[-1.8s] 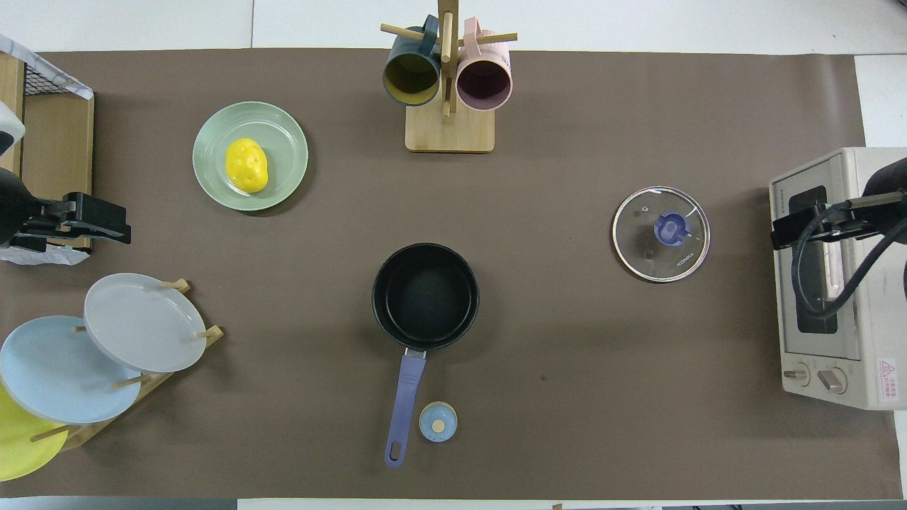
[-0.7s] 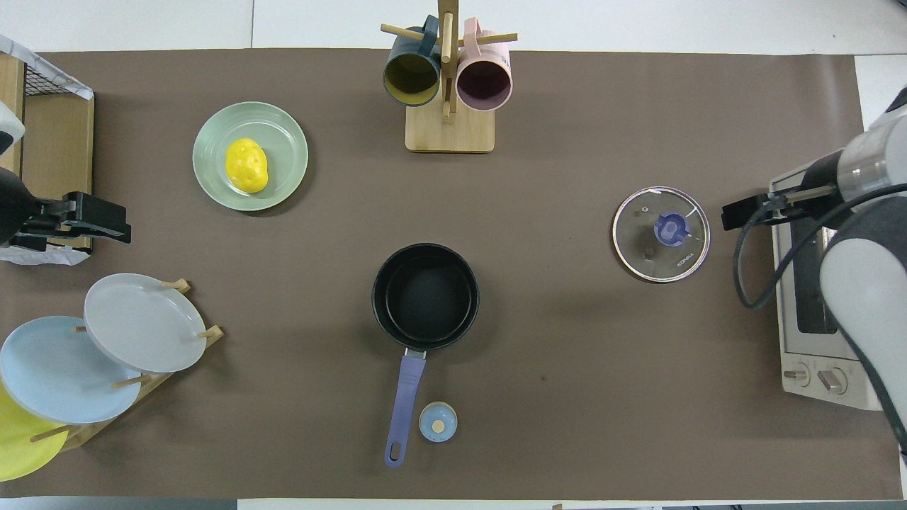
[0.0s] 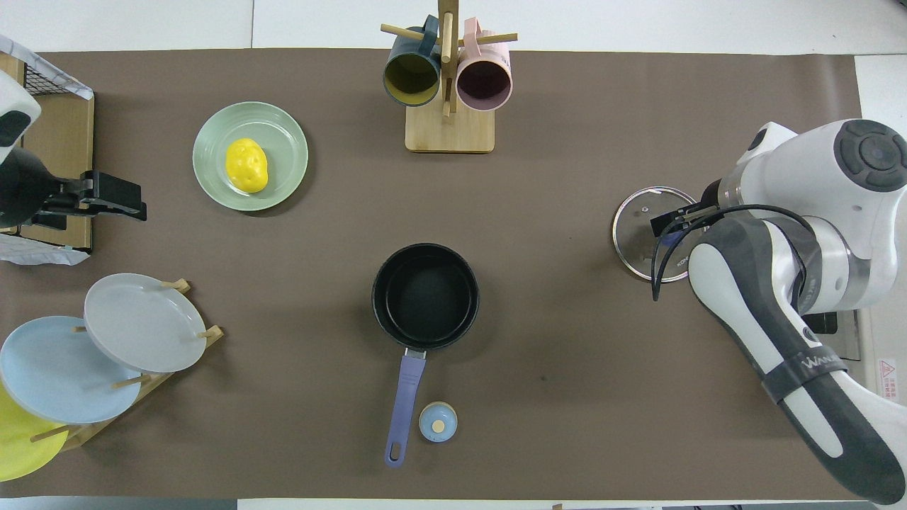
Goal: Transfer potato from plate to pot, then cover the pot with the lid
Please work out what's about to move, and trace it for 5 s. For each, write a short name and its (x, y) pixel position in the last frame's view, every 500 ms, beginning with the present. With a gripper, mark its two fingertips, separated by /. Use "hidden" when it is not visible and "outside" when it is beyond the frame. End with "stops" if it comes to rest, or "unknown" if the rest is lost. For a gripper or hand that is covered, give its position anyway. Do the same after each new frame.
yellow potato: (247, 166) (247, 166) (247, 166) (246, 167) (244, 161) (278, 180) (349, 237) (413, 293) (424, 310) (431, 316) (431, 316)
glass lid with blue knob: (660, 234) (660, 234) (660, 234) (660, 234) (660, 233) (685, 221) (704, 211) (703, 209) (701, 207) (693, 203) (683, 201)
robot's left gripper: (151, 198)/(80, 207) (231, 156)/(177, 165) (254, 149)/(205, 159) (262, 156)/(216, 168) (260, 158)/(228, 167) (258, 141)/(220, 153) (423, 251)/(384, 256) (434, 286)/(398, 287) (445, 309)/(410, 308) (450, 311)/(416, 309) (434, 276)/(380, 278)
robot's right gripper: (709, 213)/(657, 228) (699, 219)/(650, 235) (691, 228)/(648, 241) (685, 229)/(652, 240) (684, 229)/(652, 240) (704, 214)/(669, 227) (747, 197)/(705, 213) (740, 197)/(698, 213) (740, 194)/(698, 211) (725, 192)/(684, 209) (717, 190)/(674, 207)

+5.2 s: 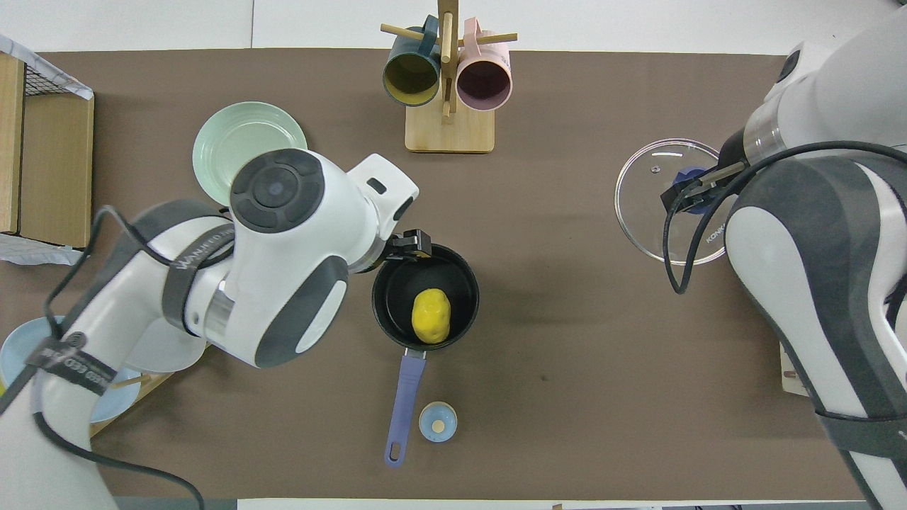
glass lid with blue knob: (679, 201) (553, 232) (438, 279) (431, 282) (427, 291) stops
robot's left gripper: (413, 253)/(354, 258) (255, 195)/(186, 212) (148, 189)/(76, 201) (118, 201)/(40, 214) (122, 218)/(44, 230) (117, 216)/(38, 228) (126, 222)/(50, 234) (134, 223)/(58, 234) (132, 223)/(55, 234) (126, 222)/(50, 234) (122, 223)/(46, 231)
robot's right gripper: (715, 191)/(671, 207) (586, 224)/(542, 237) (468, 267)/(427, 279) (452, 281)/(413, 291) (449, 288)/(411, 298) (444, 293)/(406, 303) (445, 298)/(407, 307) (446, 298)/(408, 307) (461, 278)/(400, 290) (614, 195)/(542, 203) (801, 210)/(720, 217)

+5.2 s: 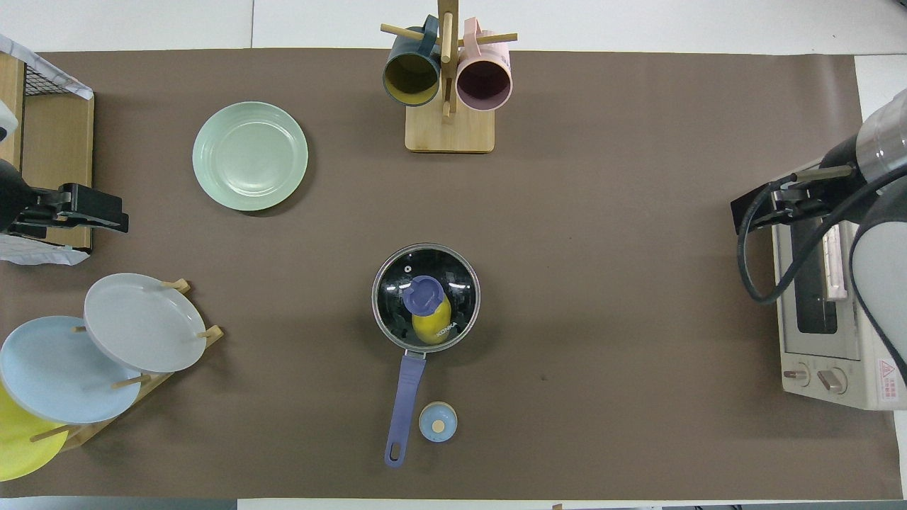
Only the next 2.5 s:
robot's right gripper: (822, 216)/(740, 224) (838, 247)/(757, 253) (854, 238)/(773, 241) (854, 237)/(773, 241) (874, 238)/(793, 239) (869, 239)/(789, 239)

